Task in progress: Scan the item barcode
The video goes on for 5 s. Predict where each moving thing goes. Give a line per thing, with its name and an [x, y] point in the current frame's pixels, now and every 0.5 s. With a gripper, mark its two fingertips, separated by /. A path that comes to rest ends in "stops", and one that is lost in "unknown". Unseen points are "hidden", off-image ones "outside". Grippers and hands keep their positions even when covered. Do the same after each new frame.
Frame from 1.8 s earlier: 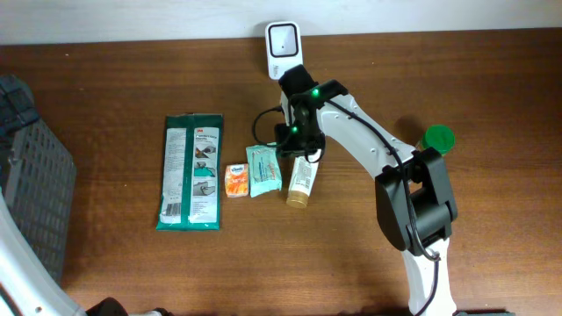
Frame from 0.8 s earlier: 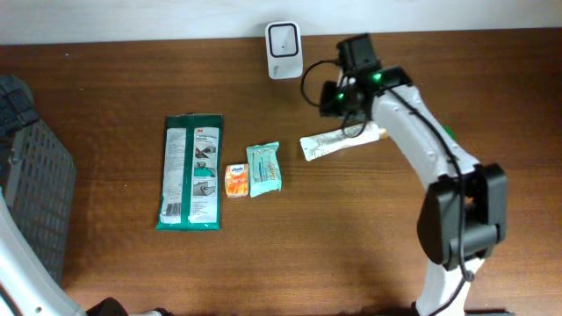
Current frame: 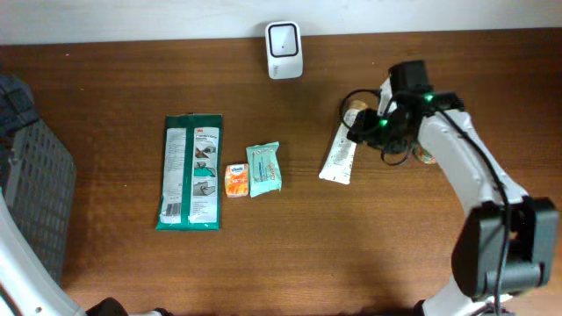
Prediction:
white tube with gold cap: [343, 143] [327, 102] [310, 58] [307, 39] [321, 70] [382, 142] [400, 169] [410, 173] stops
light teal wipes packet: [264, 169] [264, 169] [264, 169] [264, 169] [264, 169] [264, 169] [264, 170] [263, 171] [277, 166] [299, 153] [308, 163]
robot's right gripper: [351, 135]/[370, 141] [337, 149]/[337, 149] [319, 128]/[319, 128] [315, 44]/[315, 44] [317, 67]/[317, 67] [372, 160]/[373, 160] [367, 148]/[387, 149] [268, 179]/[269, 179] [336, 167]/[340, 166] [277, 172]/[278, 171] [345, 161]/[346, 161]

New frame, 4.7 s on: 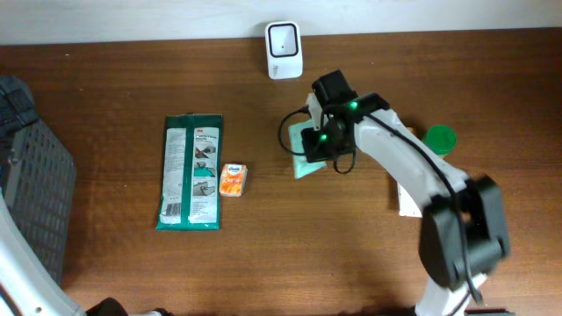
light teal wipes packet: [308, 148] [308, 172] [314, 175] [318, 173] [318, 174] [317, 141] [305, 59] [286, 12] hidden [377, 163] [354, 140]
robot's right gripper: [311, 153]/[311, 153] [302, 186]/[317, 174] [290, 186]/[295, 186] [349, 140]/[366, 142] [330, 160]/[343, 163] [354, 119]/[354, 119] [319, 20]/[319, 20] [296, 12]/[297, 12] [371, 63]/[372, 63] [378, 150]/[405, 147] [229, 178]/[244, 178]

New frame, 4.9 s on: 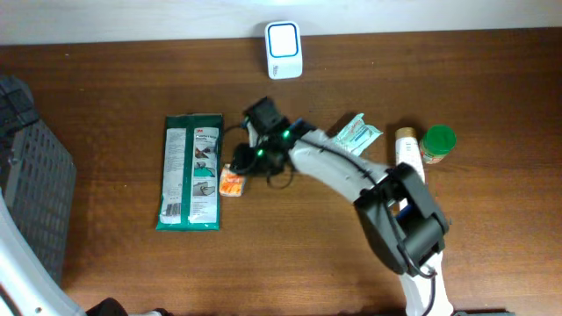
small orange tissue pack: [232, 180] hidden hidden hidden [306, 176] [306, 176] [305, 177] [295, 160] [295, 160] [298, 169] [311, 147]
robot's right gripper: [235, 166]/[252, 166] [242, 182]/[242, 182] [311, 156]/[311, 156] [283, 197]/[297, 182] [302, 161]/[317, 156] [311, 173]/[311, 173] [298, 176]/[318, 172] [309, 184]/[313, 183] [308, 170]/[326, 169] [300, 172]/[310, 174] [308, 141]/[308, 141]

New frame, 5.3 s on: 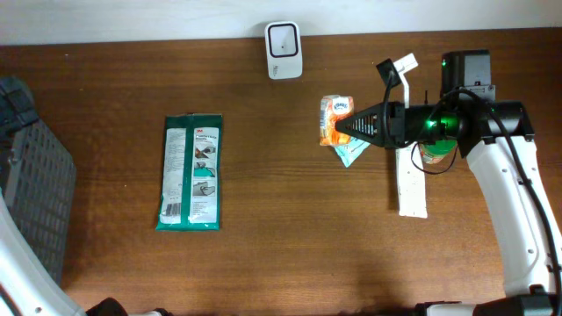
small orange tissue pack: [336, 120] hidden hidden [387, 147] [381, 170] stops
large green 3M glove package: [191, 172] [191, 172] [191, 172] [191, 172] [191, 172] [191, 172] [220, 174] [238, 175] [235, 175] [237, 177] [242, 177]
robot's right gripper: [336, 126]/[336, 126] [312, 40]/[312, 40] [302, 43]/[302, 43] [391, 144]/[391, 144] [288, 125]/[324, 123] [207, 165]/[231, 154] [259, 175]/[285, 163] [230, 178]/[253, 171] [248, 162]/[265, 161] [261, 169]/[261, 169] [265, 167]/[265, 167]

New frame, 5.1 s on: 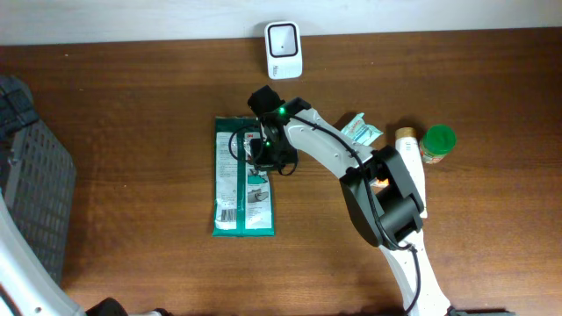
large green 3M glove package: [243, 176] [241, 178] [243, 177] [247, 169] [262, 141] [287, 106] [313, 70] [312, 8] [283, 19] [297, 66] [390, 151]
robot's left gripper: outside/[17, 102] [26, 108]/[72, 92] [206, 150]/[210, 149] [222, 160]/[222, 159] [226, 147]/[229, 147] [234, 153]/[234, 153] [164, 122]/[188, 121] [135, 126]/[173, 120] stops
robot's right gripper: [265, 166]/[266, 166] [265, 161]/[275, 161] [261, 161]/[276, 161] [250, 158]/[250, 158] [260, 142]/[260, 142] [239, 162]/[251, 164] [288, 107]/[288, 107] [329, 17]/[329, 17] [280, 33]/[280, 32] [277, 20]/[277, 20] [388, 151]/[390, 151]

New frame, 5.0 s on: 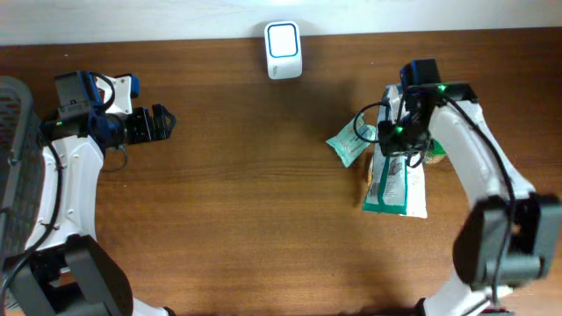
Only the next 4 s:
robot's left gripper: [134, 126]/[173, 120] [134, 126]/[173, 120] [134, 126]/[173, 120] [134, 126]/[173, 120] [134, 126]/[172, 120] [131, 123]/[171, 118] [123, 187]/[179, 187] [135, 202]/[186, 203] [135, 202]/[186, 203]
robot's right gripper: [388, 151]/[390, 151] [389, 125]/[431, 126] [363, 146]/[412, 137] [404, 152]/[460, 144] [379, 201]/[424, 192] stops

